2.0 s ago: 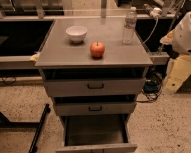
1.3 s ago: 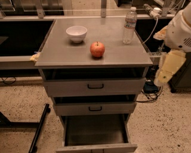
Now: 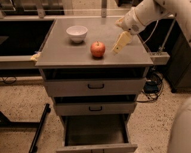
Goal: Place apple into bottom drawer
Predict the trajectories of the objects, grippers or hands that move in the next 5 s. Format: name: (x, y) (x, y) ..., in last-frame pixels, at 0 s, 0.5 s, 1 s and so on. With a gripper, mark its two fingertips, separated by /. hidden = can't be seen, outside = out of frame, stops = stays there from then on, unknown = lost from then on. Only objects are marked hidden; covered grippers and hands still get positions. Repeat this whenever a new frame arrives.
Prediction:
red apple: (97, 50) (97, 50) (97, 50) (97, 50) (97, 50) (99, 51) (106, 53) (118, 64) (127, 84) (121, 92) (119, 98)
robot gripper: (113, 53)/(116, 23) (107, 54)/(109, 27) (102, 55)/(104, 30) (99, 57)/(100, 34) (95, 59)/(97, 38) (98, 59)/(98, 44) (105, 62)/(104, 47) (117, 74)/(115, 56) (127, 95)/(122, 74) (121, 102)/(117, 84) (118, 108)/(115, 90)

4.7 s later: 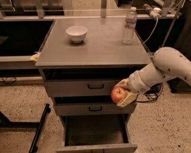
red apple: (119, 95) (118, 100) (118, 104) (113, 112) (111, 119) (110, 123) (111, 127) (112, 129) (112, 129) (110, 131) (109, 132)
robot gripper: (119, 105)/(115, 88) (118, 109)/(115, 92) (118, 114)/(114, 96) (113, 121)/(110, 105) (110, 126)/(108, 112) (110, 130)/(108, 116) (110, 134)/(108, 120) (112, 135)/(110, 122) (112, 135)/(110, 123) (110, 138)/(107, 125) (109, 139)/(106, 126)

